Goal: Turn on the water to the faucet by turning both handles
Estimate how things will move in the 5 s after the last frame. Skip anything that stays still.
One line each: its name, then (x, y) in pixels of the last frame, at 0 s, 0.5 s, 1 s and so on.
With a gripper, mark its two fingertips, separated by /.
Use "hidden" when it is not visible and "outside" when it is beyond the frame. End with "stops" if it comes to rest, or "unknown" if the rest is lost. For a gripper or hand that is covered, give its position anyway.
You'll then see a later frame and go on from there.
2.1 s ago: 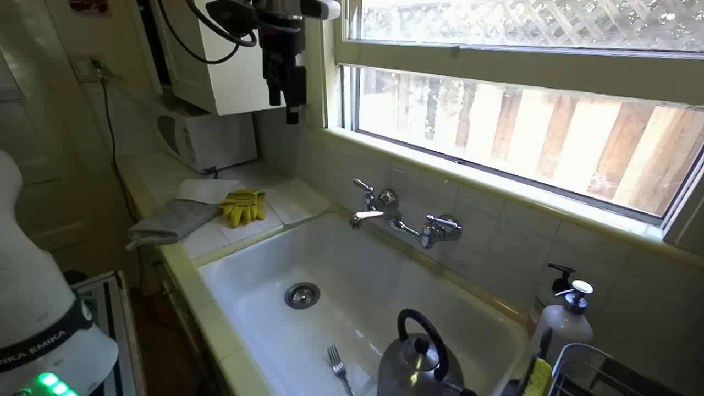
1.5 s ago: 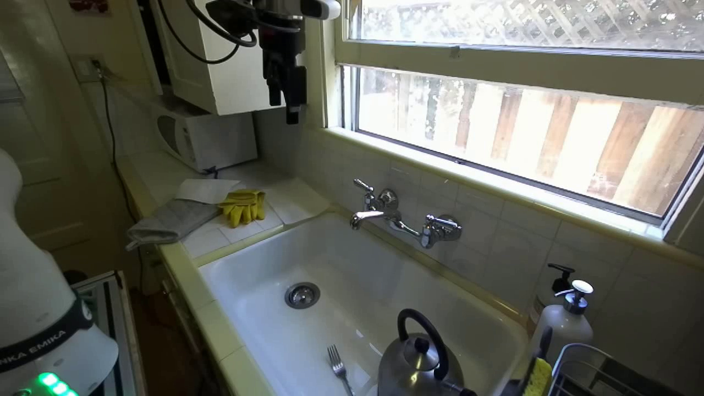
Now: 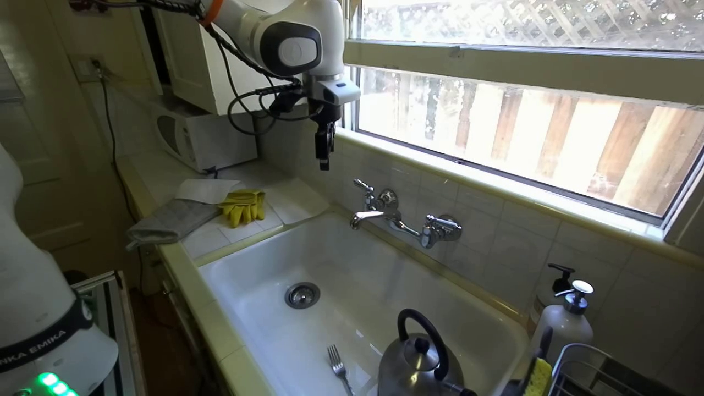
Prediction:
gripper: (326, 170)/(330, 153) (339, 177)/(347, 158) (348, 186)/(357, 167) (353, 191)/(363, 172) (359, 194)/(364, 183) (359, 195)/(361, 192) (358, 196)/(358, 196) (356, 197)/(356, 197) (353, 199)/(353, 199) stops

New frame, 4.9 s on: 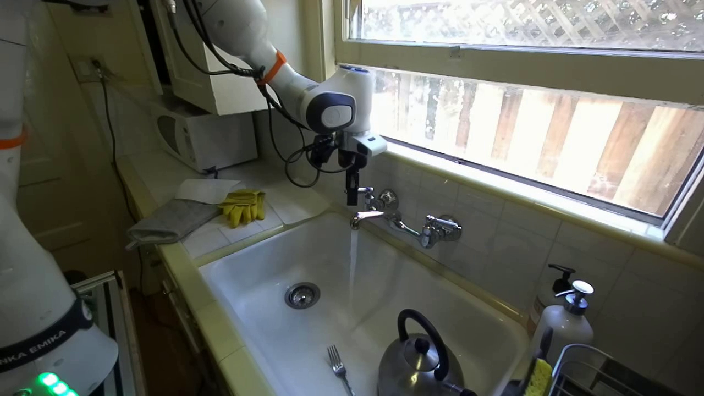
gripper: (352, 204)/(352, 204) (355, 205)/(355, 195) (359, 203)/(357, 186) (363, 196)/(360, 179) (362, 196)/(358, 179) (373, 193)/(361, 178) (404, 201)/(376, 189) (424, 216)/(386, 208) (424, 215)/(386, 208) (439, 214)/(398, 213) (453, 216)/(414, 225)

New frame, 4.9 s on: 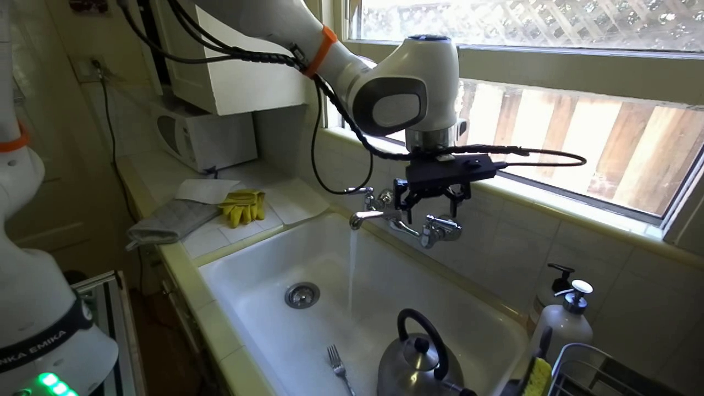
gripper: (451, 216)/(411, 222) (454, 217)/(418, 228) (458, 217)/(427, 231) (451, 227)/(439, 232) (447, 229)/(439, 234) (444, 232)/(436, 234) (441, 234)/(431, 234) (439, 234)/(429, 234) (439, 234)/(429, 234) (453, 235)/(424, 234) (460, 226)/(419, 225)

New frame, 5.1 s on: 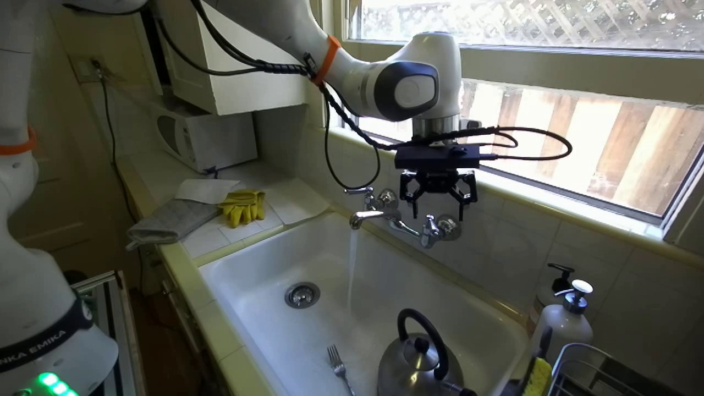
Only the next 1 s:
gripper: (460, 220)/(418, 219) (441, 188)/(400, 186) (411, 168)/(375, 164)

